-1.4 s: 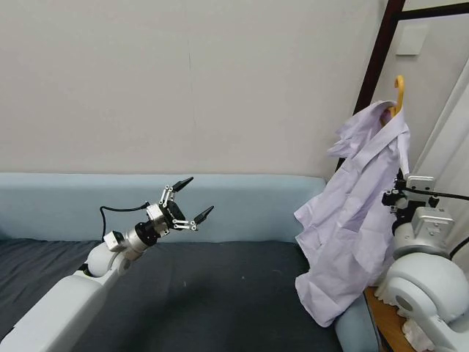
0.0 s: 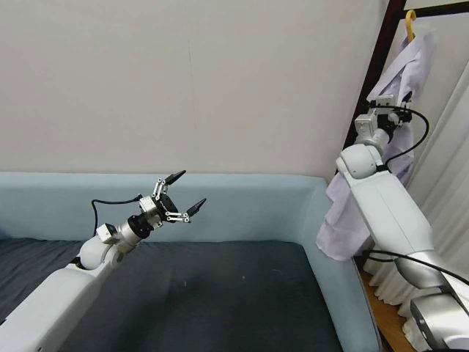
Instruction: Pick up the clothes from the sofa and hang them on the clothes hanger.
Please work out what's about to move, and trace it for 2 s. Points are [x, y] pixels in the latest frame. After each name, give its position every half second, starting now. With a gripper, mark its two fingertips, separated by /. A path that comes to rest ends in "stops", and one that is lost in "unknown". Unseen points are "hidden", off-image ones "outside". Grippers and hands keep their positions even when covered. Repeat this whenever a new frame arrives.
lavender shirt: [379, 149] [387, 144] [389, 141] [380, 143] [372, 144]
yellow clothes hanger: [406, 66] [415, 60] [418, 57] [411, 58] [405, 59]
robot's left gripper: [185, 173]/[203, 199] [185, 169]/[204, 195] [181, 167]/[201, 193] [181, 166]/[200, 192] [164, 160]/[189, 177]
robot's right gripper: [414, 87]/[413, 87] [428, 78]/[427, 78] [431, 75]/[430, 75] [417, 81]/[415, 81] [414, 72]/[390, 70]

